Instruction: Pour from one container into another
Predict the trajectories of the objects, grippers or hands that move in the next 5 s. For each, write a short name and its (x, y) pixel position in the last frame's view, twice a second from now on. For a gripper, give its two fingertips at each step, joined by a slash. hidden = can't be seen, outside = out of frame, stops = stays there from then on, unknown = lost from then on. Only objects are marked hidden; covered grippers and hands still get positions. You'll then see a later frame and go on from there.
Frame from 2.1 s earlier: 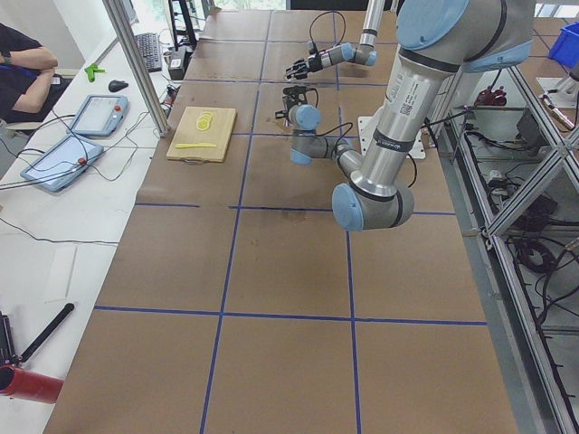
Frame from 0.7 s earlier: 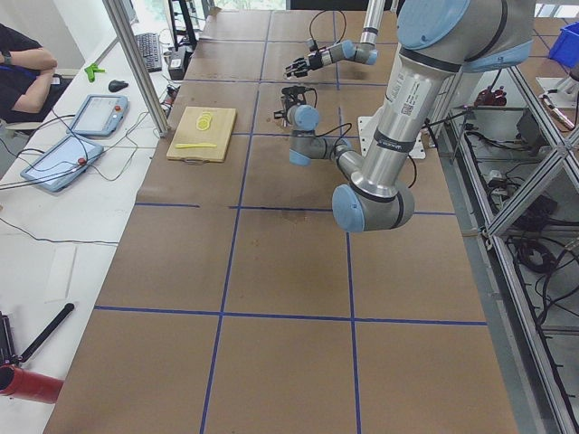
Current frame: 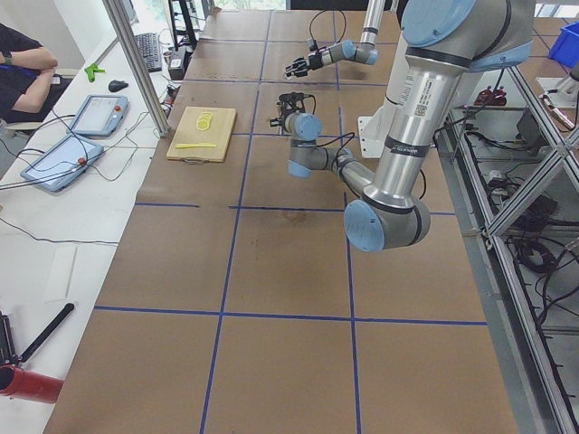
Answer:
steel jigger: (281, 124) (279, 145) (276, 163) (275, 173) (273, 183) (276, 191) (283, 197) (289, 200) (292, 201) (294, 203) (296, 204)
robot's left gripper: (279, 120)/(284, 120) (273, 142)/(278, 141) (276, 165)/(281, 163) (266, 176)/(271, 173) (266, 188)/(270, 184) (274, 197)/(277, 193) (281, 203)/(284, 198) (287, 205)/(290, 201) (288, 207)/(291, 203) (291, 207)/(293, 203) (293, 207)/(296, 203)

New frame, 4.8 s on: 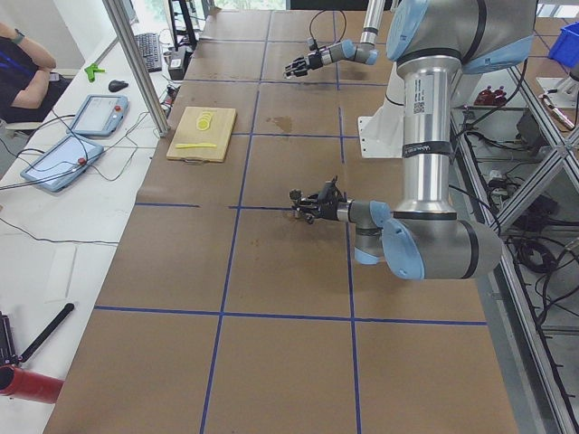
robot's left gripper: (293, 207)/(295, 203) (294, 208)/(296, 204) (293, 208)/(296, 204) (293, 208)/(295, 204) (292, 210)/(296, 202) (291, 211)/(300, 195) (289, 206)/(299, 187) (289, 203)/(299, 183) (290, 193)/(303, 175) (274, 201)/(292, 186) (250, 224)/(273, 210)

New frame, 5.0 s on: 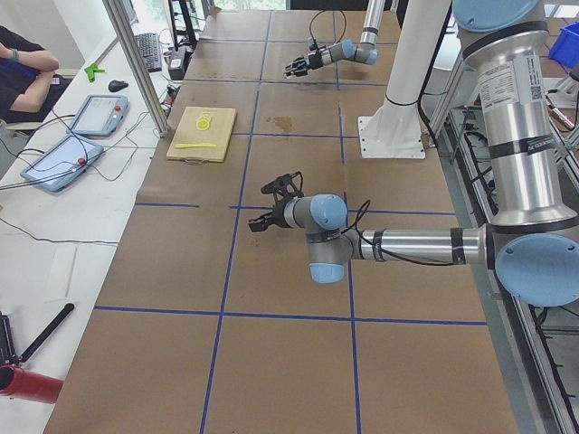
robot's left gripper: (251, 222)/(274, 209) (244, 262)/(266, 245) (232, 309)/(252, 285) (245, 332)/(256, 299) (269, 339)/(276, 303) stops

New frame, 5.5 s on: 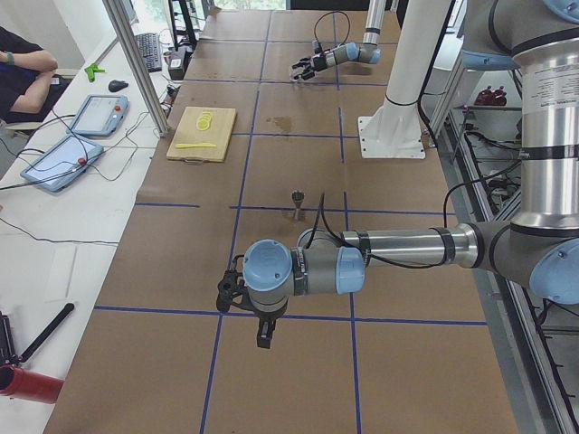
robot's left gripper: (267, 338)/(274, 302) (266, 337)/(274, 301) (266, 336)/(274, 300) (263, 334)/(272, 299) (261, 335)/(271, 300) (255, 329)/(267, 295) (255, 328)/(267, 294) (256, 327)/(268, 294) (258, 329)/(269, 296) (258, 326)/(269, 293) (258, 323)/(268, 291)
robot's right gripper: (295, 80)/(293, 70) (292, 72)/(290, 62) (285, 62)/(283, 53) (277, 57)/(276, 46) (281, 32)/(278, 25) (291, 9)/(287, 3) (304, 3)/outside (309, 5)/outside stops

